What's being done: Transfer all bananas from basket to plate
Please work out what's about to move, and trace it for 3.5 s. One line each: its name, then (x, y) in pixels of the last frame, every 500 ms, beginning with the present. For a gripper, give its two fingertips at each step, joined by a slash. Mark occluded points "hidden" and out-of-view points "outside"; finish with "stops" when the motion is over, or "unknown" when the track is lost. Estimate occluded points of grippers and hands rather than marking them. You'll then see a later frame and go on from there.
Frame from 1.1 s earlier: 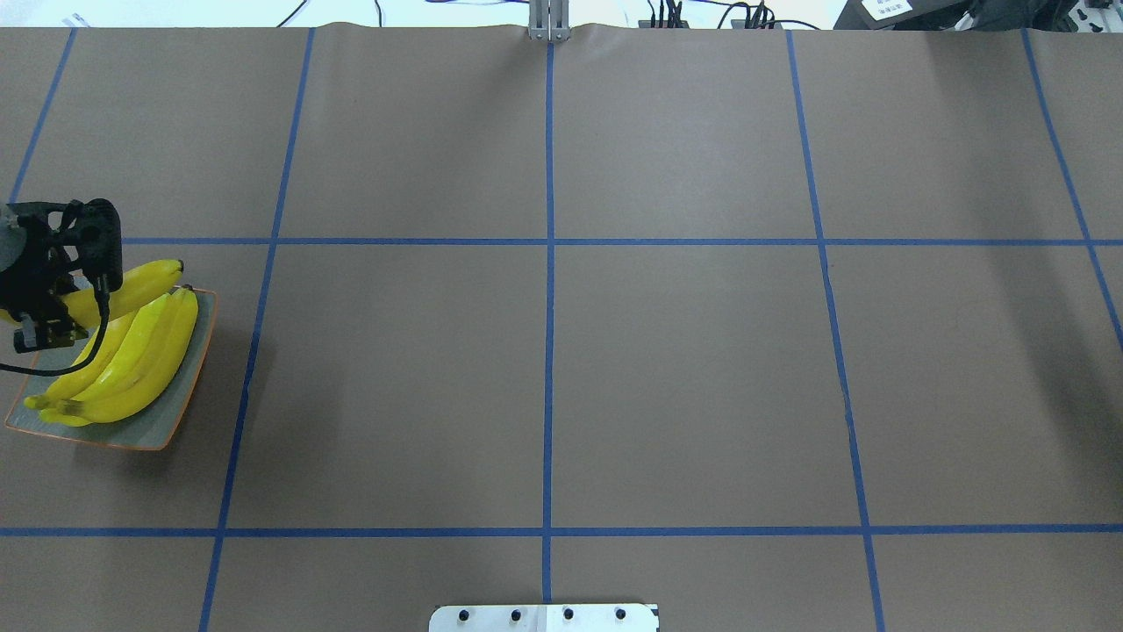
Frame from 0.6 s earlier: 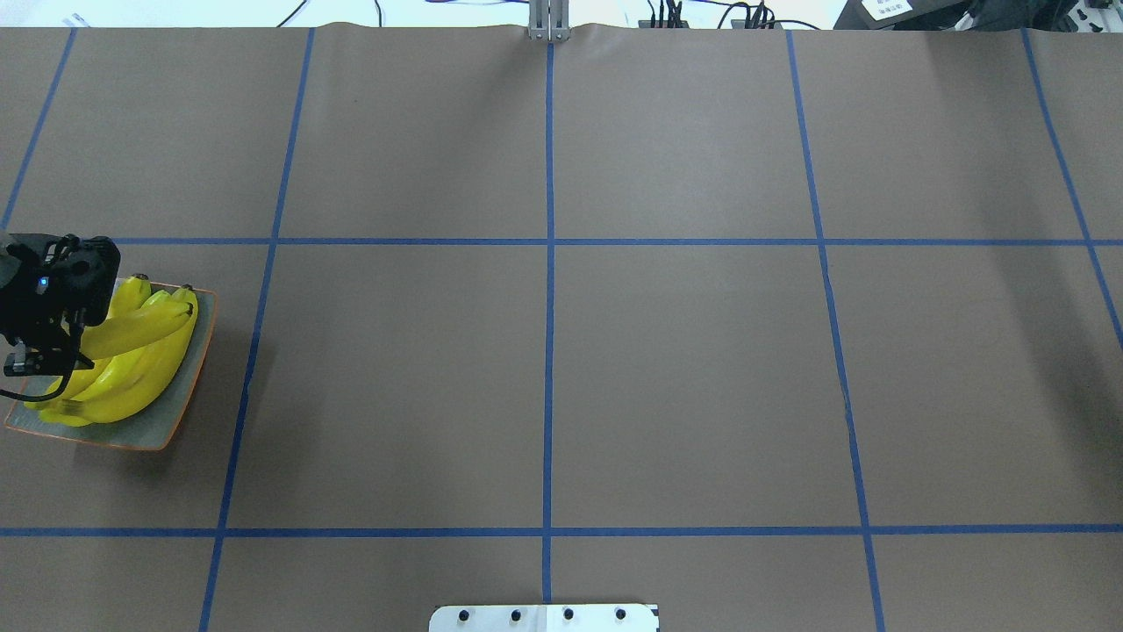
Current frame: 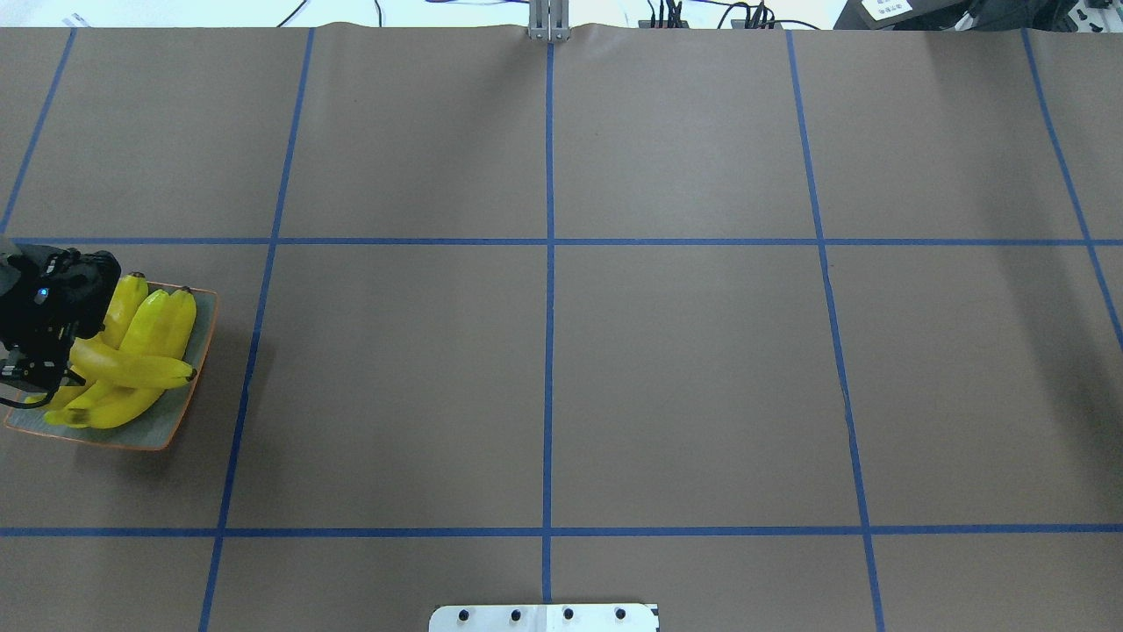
robot's left gripper: (96, 337)/(80, 378) (90, 316)/(68, 382) outside/(36, 288) outside outside outside outside outside

